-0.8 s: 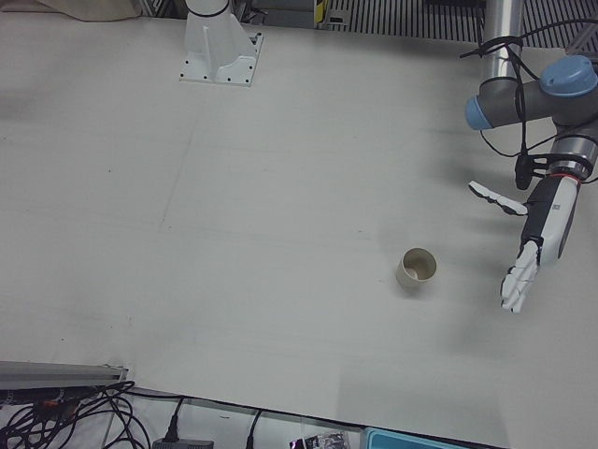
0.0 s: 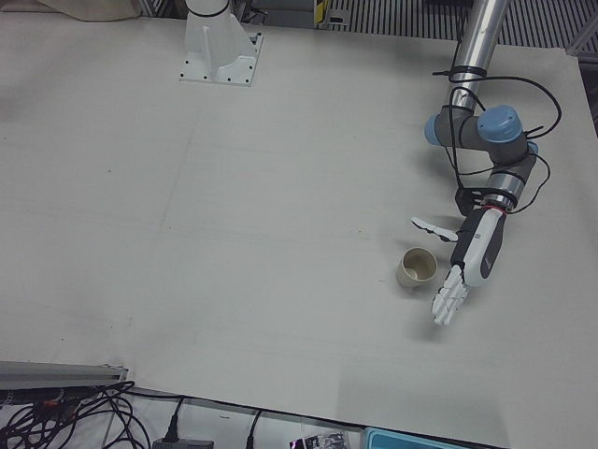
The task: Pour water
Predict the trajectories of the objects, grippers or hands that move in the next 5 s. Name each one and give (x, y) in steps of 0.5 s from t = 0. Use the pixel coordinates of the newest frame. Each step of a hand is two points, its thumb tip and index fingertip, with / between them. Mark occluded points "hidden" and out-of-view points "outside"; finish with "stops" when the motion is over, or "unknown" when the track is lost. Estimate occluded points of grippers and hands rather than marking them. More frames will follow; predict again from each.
beige cup: (416, 268) (416, 268) (416, 268) (416, 268) (411, 266) (406, 263) (400, 261) (394, 258) (388, 254) (383, 251) (389, 250)
right robot hand: (412, 219)/(434, 311) (410, 223)/(432, 315) (408, 226)/(429, 319) (408, 227)/(424, 317) (399, 226)/(405, 306) (390, 228)/(390, 295) (381, 234)/(384, 286) (372, 241)/(377, 276) (365, 243)/(370, 271) (360, 243)/(363, 268) (367, 243)/(370, 267)

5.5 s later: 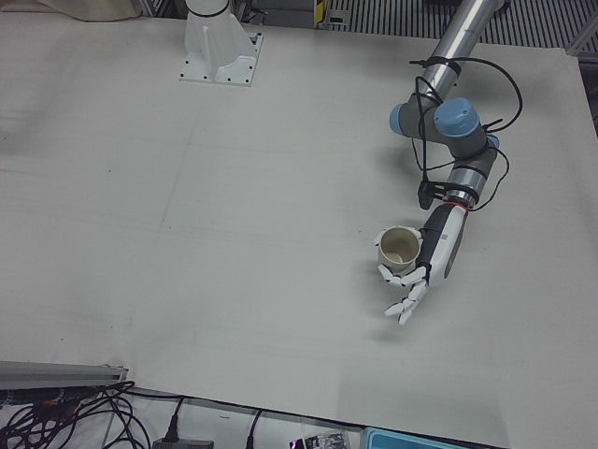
beige cup: (398, 249) (384, 246) (285, 225) (196, 206) (128, 191) (105, 192) (140, 215) (174, 238) (229, 257) (298, 273) (369, 269)
right robot hand: (375, 243)/(379, 266) (361, 240)/(364, 263) (271, 218)/(267, 244) (187, 200)/(179, 227) (120, 188)/(111, 213) (97, 190)/(88, 215) (132, 210)/(122, 237) (166, 230)/(157, 259) (218, 247)/(210, 276) (283, 261)/(279, 290) (352, 256)/(349, 284)

